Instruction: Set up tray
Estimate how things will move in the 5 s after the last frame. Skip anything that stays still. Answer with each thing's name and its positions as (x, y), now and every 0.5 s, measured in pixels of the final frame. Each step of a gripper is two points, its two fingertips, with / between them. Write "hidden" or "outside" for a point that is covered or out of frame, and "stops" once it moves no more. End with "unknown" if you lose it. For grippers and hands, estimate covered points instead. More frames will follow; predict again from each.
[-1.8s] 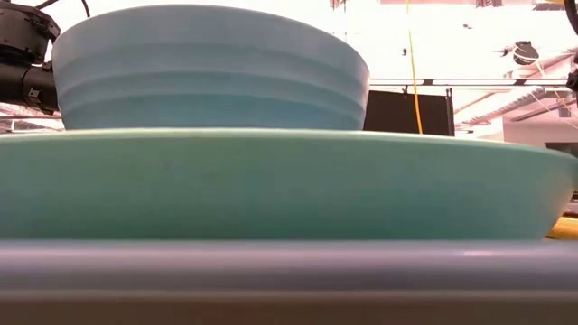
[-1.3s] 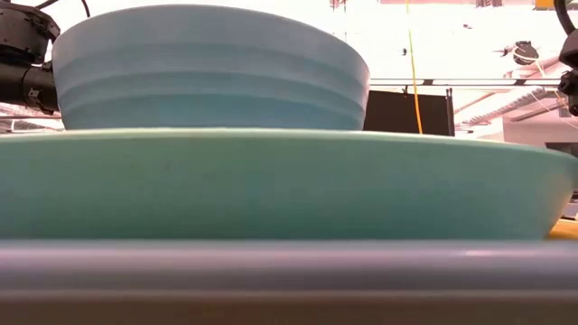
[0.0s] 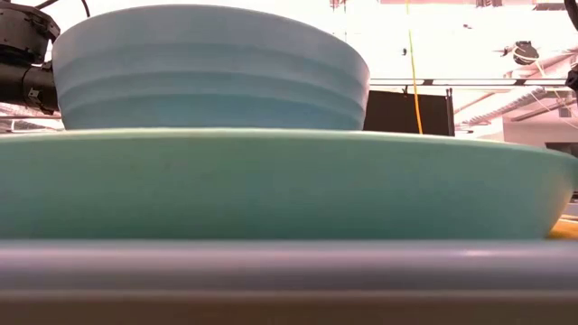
robot's right gripper: outside outside (488, 37)/(490, 56) (467, 58)/(469, 67) (465, 10)/(456, 26) (445, 30)/(435, 43) (439, 37)/(434, 48) (439, 64)/(436, 73) stops

